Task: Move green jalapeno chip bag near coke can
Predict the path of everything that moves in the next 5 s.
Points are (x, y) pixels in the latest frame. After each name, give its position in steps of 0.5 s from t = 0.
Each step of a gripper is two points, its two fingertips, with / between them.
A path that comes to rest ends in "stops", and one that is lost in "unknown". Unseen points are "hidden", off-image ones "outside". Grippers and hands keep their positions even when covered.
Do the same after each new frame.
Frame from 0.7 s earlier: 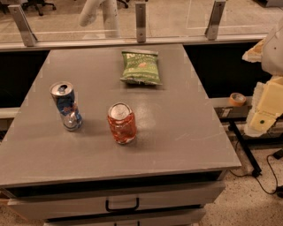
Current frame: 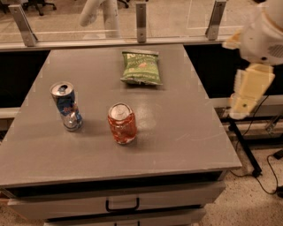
green jalapeno chip bag: (141, 68) (141, 68) (141, 68) (141, 68) (141, 68) (141, 68) (139, 68) (137, 69) (132, 68) (137, 77) (139, 84)
robot gripper with yellow fingers: (223, 45)/(236, 117) (198, 44)/(216, 109) (173, 44)/(197, 102) (150, 45)/(180, 95) (131, 49)/(168, 93) (118, 58)/(159, 92) (123, 69)/(150, 90) (129, 76)/(141, 85) (131, 78)/(136, 82) (134, 83)/(141, 87) (136, 89)/(143, 95)

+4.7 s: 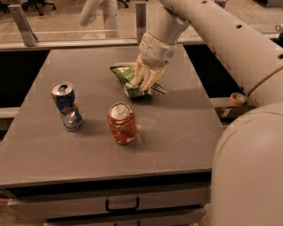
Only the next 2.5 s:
green jalapeno chip bag: (138, 80) (140, 86) (141, 92) (143, 97) stops
robot gripper with yellow fingers: (134, 85)/(142, 90) (136, 91)/(144, 97) (138, 97)/(145, 104) (137, 100)/(149, 112) (139, 84)/(169, 116) (142, 69)/(185, 115)

